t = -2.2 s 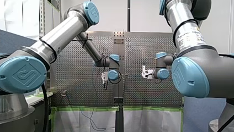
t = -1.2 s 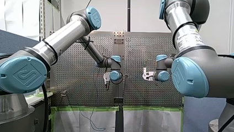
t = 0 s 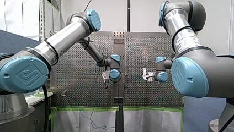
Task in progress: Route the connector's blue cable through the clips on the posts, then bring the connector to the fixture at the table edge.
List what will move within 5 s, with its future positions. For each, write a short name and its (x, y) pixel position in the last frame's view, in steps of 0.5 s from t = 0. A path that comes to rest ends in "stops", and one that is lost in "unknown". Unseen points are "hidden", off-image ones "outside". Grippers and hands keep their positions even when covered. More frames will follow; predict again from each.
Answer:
robot's left gripper: (117, 74) (117, 74) (117, 74) (118, 74) (117, 77) (119, 78) (119, 77) (123, 78) (123, 74) (124, 75) (126, 76)

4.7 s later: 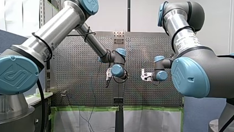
blue cable: (95, 95) (95, 95) (95, 95) (95, 95) (95, 94) (94, 93) (93, 92) (93, 91) stops
robot's left gripper: (125, 76) (126, 76) (126, 75) (125, 76) (124, 70) (122, 64) (120, 60) (115, 55) (109, 54) (104, 61) (100, 70)

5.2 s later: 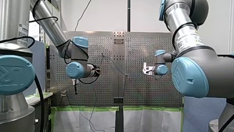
blue cable: (95, 89) (97, 86) (98, 83) (99, 81) (103, 79) (104, 78) stops
robot's left gripper: (98, 71) (98, 72) (98, 72) (98, 72) (97, 72) (97, 72) (96, 72) (94, 72) stops
robot's right gripper: (151, 71) (153, 63) (157, 52) (164, 45) (173, 41) (176, 45) (177, 49) (178, 56) (179, 56) (175, 56) (174, 56)

